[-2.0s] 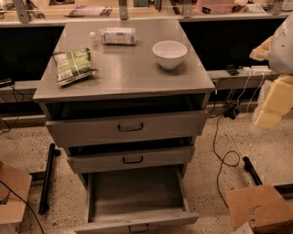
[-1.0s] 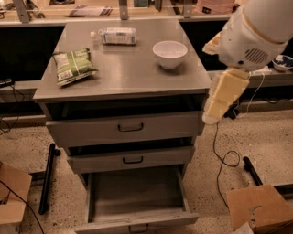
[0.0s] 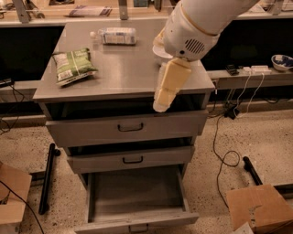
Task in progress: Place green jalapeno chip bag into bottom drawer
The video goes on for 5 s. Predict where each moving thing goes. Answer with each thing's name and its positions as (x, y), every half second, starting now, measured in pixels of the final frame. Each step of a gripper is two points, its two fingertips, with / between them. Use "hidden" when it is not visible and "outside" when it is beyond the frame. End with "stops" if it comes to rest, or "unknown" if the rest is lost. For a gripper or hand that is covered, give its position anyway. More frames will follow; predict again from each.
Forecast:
robot gripper: (159, 109)/(154, 42) (137, 114)/(137, 57) (120, 109)/(124, 59) (104, 98)/(110, 55) (95, 91)/(102, 51) (88, 88)/(97, 50) (79, 83)/(89, 48) (73, 78)/(81, 51) (74, 73)/(80, 54) (73, 67)/(78, 56) (73, 61)/(76, 52)

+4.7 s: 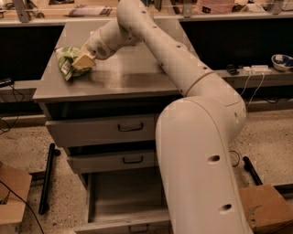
green jalapeno chip bag: (73, 62) (71, 61) (77, 77) (86, 101) (110, 140) (127, 164) (133, 173) (136, 173) (143, 175) (152, 184) (161, 191)
brown cardboard box: (260, 211) hidden hidden (255, 215) (255, 215) (255, 215) (255, 215) (256, 216) (261, 219) stops
robot gripper: (73, 65)/(77, 56) (73, 59)/(76, 50) (82, 74)/(83, 63) (94, 101)/(95, 87) (119, 142)/(120, 128) (136, 165)/(138, 153) (142, 173)/(144, 162) (143, 173)/(145, 162) (147, 173)/(150, 165) (154, 181)/(156, 177) (163, 189)/(165, 185)

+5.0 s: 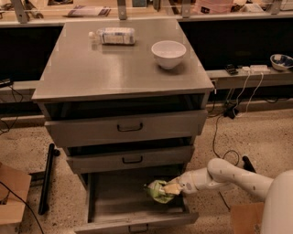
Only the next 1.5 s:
green jalapeno chip bag: (161, 191) (158, 193) (152, 197) (148, 203)
robot gripper: (163, 189)/(165, 185) (161, 190)/(162, 187) (154, 194)/(156, 191) (149, 200)/(151, 197)

